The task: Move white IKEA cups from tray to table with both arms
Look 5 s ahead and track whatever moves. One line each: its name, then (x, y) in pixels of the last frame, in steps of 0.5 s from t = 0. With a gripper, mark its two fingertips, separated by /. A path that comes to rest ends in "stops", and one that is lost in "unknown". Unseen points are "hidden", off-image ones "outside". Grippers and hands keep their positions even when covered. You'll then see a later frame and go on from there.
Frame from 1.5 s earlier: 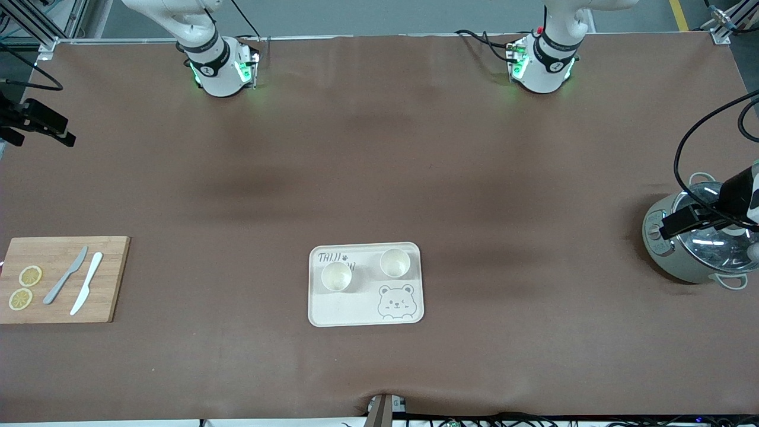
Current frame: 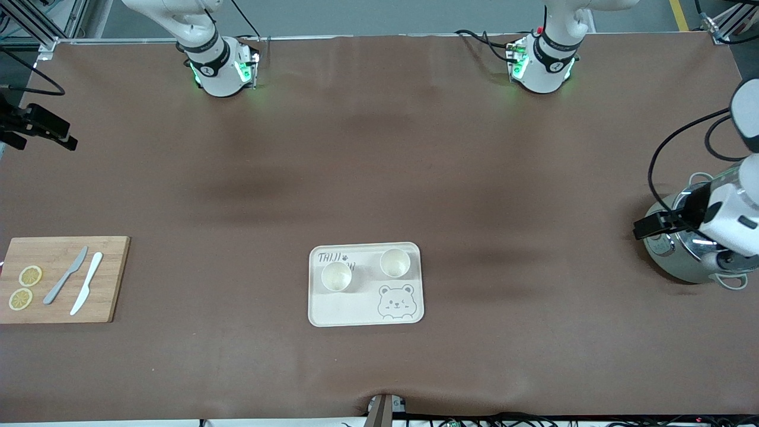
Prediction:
white cup: (395, 262) (395, 262) (395, 262) (395, 262) (395, 262) (395, 262) (395, 262) (395, 262) (395, 262) (397, 265) (408, 274)
robot's left gripper: (636, 236)/(682, 228) (592, 254)/(633, 244) (539, 278)/(575, 263) (491, 287)/(524, 270) (445, 284)/(477, 268) (412, 272)/(443, 257) (400, 268)/(430, 253) (392, 262)/(420, 248) (400, 260)/(413, 253) (406, 259)/(407, 258) (415, 267)/(416, 267)
robot's right gripper: (27, 146)/(75, 147) (24, 151)/(71, 152) (31, 159)/(79, 159) (112, 209)/(153, 210) (190, 251)/(229, 255) (238, 269)/(274, 275) (267, 283)/(300, 289) (288, 280)/(320, 285) (298, 276)/(330, 279) (307, 276)/(338, 280) (308, 276)/(338, 279)

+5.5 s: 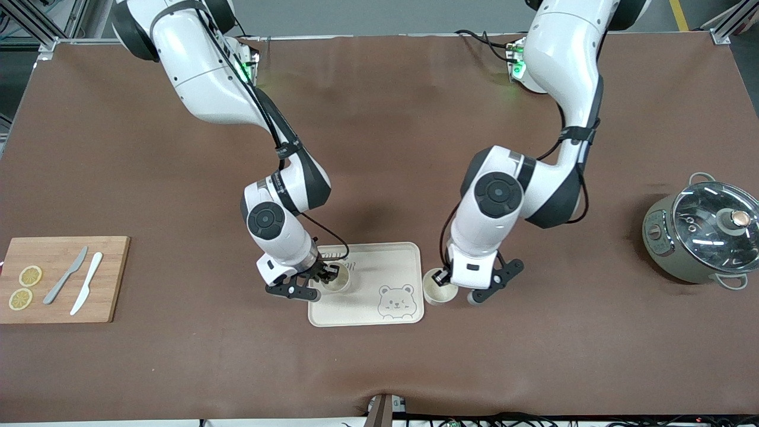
white cup: (336, 276) (336, 276) (331, 277) (306, 280) (251, 285) (197, 289) (179, 291) (180, 294) stops
white cup: (440, 286) (485, 293) (535, 298) (575, 300) stops
robot's left gripper: (451, 280)/(452, 279) (495, 288)/(495, 288) (553, 294)/(554, 293) (588, 295)/(589, 294) (589, 296)/(590, 296) (586, 293)/(586, 293) (587, 294)/(593, 291) (584, 304)/(613, 292) (608, 298)/(643, 286) (619, 270)/(658, 261) (639, 251)/(681, 242)
robot's right gripper: (318, 279)/(328, 280) (323, 279)/(324, 280) (323, 280)/(324, 280) (298, 279)/(299, 279) (234, 289)/(235, 289) (184, 294)/(186, 294) (167, 297)/(168, 296) (168, 301)/(169, 301) (173, 304)/(174, 303) (173, 305)/(175, 304) (160, 310)/(185, 301)

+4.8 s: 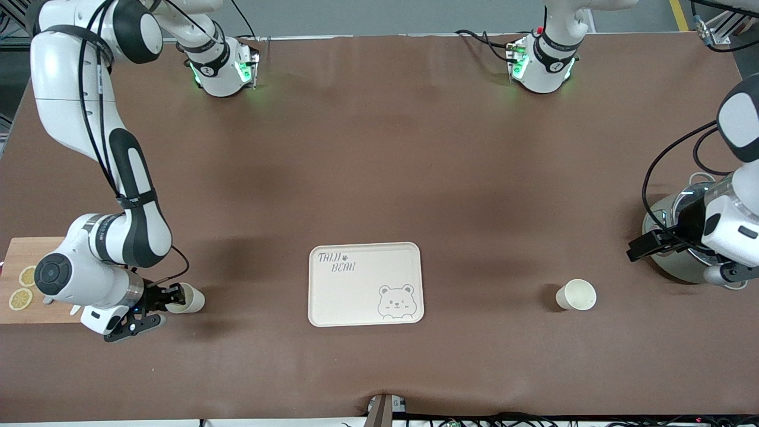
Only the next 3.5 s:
robot's left gripper: (631, 257)/(673, 248) (647, 237)/(690, 228) (658, 235)/(703, 226) (676, 224)/(723, 215) (676, 211)/(724, 202) stops
robot's right gripper: (166, 307)/(182, 302) (156, 304)/(189, 295) (125, 277)/(162, 269) (45, 177)/(95, 172) (48, 138)/(97, 135) (53, 135)/(100, 133) (56, 140)/(101, 143) (58, 145)/(104, 148)

